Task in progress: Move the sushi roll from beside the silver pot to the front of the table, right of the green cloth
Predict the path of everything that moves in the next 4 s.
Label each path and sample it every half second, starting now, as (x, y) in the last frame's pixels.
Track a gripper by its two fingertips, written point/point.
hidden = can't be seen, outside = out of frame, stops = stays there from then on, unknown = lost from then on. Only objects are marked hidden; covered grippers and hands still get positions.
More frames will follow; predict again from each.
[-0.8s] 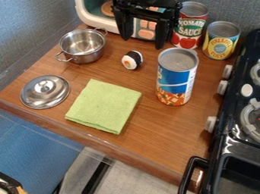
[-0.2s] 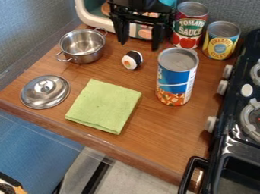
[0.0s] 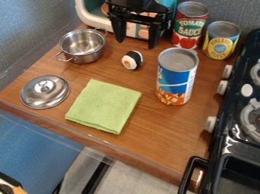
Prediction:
sushi roll: (132, 60) (132, 60) (132, 60) (132, 57) (134, 45) (131, 47) (135, 73) (146, 104) (153, 122)
black robot gripper: (120, 42)/(151, 49) (121, 47)/(148, 54) (120, 53)/(146, 60) (120, 57)/(144, 63) (123, 47)/(142, 52) (121, 50)/(140, 56) (123, 76)/(144, 84) (130, 104)/(156, 114) (132, 118)/(164, 131)

